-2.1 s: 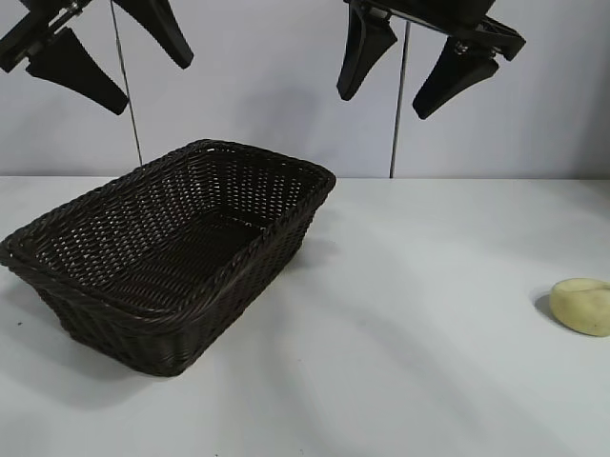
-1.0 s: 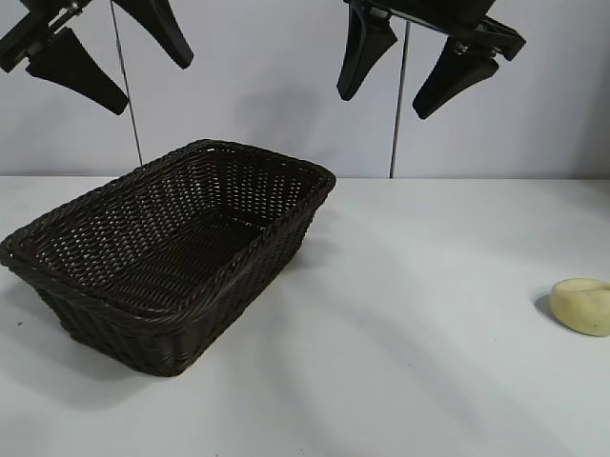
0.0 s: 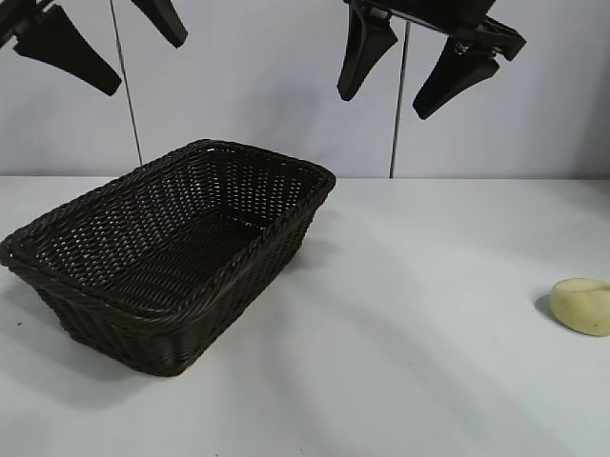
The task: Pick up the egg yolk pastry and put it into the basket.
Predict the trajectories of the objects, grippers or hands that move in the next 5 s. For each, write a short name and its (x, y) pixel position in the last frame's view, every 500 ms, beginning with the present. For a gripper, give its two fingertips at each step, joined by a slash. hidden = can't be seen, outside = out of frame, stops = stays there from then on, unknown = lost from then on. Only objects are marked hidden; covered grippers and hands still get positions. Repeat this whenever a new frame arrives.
dark wicker basket: (172, 252) (172, 252) (172, 252) (172, 252) (172, 252) (172, 252) (172, 252) (172, 252) (174, 253) (186, 257) (198, 261)
robot's left gripper: (111, 72)/(159, 39) (32, 108)/(91, 76) outside/(65, 172) outside/(26, 179) outside/(36, 186) outside/(22, 215) outside/(41, 237) (12, 327)/(76, 282) (58, 361)/(108, 321) (82, 345)/(92, 337) (84, 344)/(95, 335)

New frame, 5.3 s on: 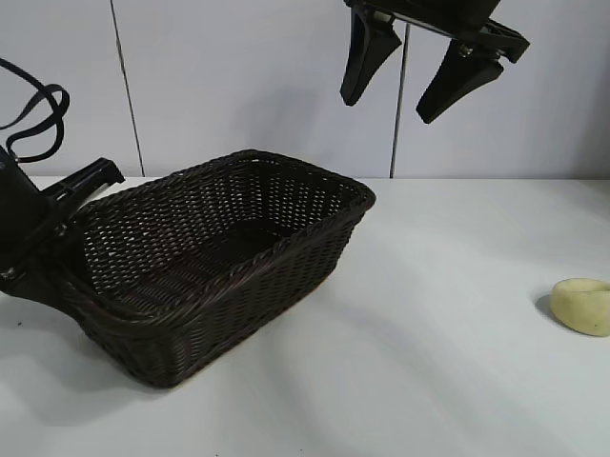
dark wicker basket: (205, 263) (236, 245) (242, 221) (258, 232) (283, 243) (305, 266) stops
robot's left gripper: (92, 345)/(102, 337) (100, 258)/(110, 252) (104, 236)/(115, 232) (155, 227)/(163, 224) (173, 258)/(181, 255) (174, 265)/(198, 258) (153, 253)/(196, 241) (128, 152)/(174, 139) (137, 145)/(183, 125) (156, 132)/(200, 109) (171, 148)/(214, 124)

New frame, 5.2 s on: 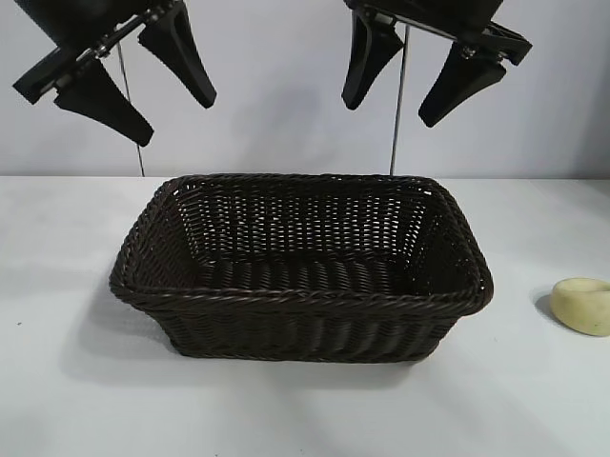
pale yellow egg yolk pastry: (585, 307) (585, 307) (585, 307) (585, 307) (585, 307) (585, 307) (586, 307) (589, 303) (595, 269) (602, 151) (562, 107)
robot's right gripper: (357, 119)/(407, 132) (390, 135)/(441, 144) (498, 132)/(550, 143) (565, 195)/outside (594, 273)/outside (585, 296)/outside (569, 329)/outside (593, 333)/(603, 333) outside (587, 125)/(596, 126) (508, 128)/(515, 129)

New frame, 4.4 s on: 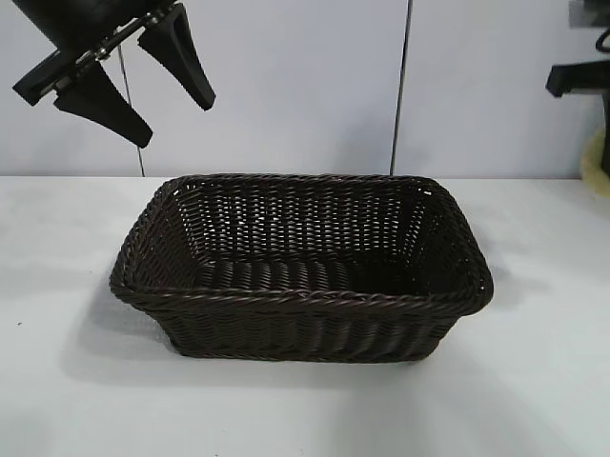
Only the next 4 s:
pale yellow egg yolk pastry: (607, 162) (581, 107) (478, 120) (363, 211) (344, 222) (336, 280) stops
robot's right gripper: (597, 128)/(605, 129) (534, 126)/(542, 128) (402, 179)/(409, 179) (342, 250)/(349, 251) (331, 244)/(349, 245) (314, 237)/(363, 239) (338, 180)/(389, 186) (393, 134)/(443, 145) (399, 133)/(449, 145)

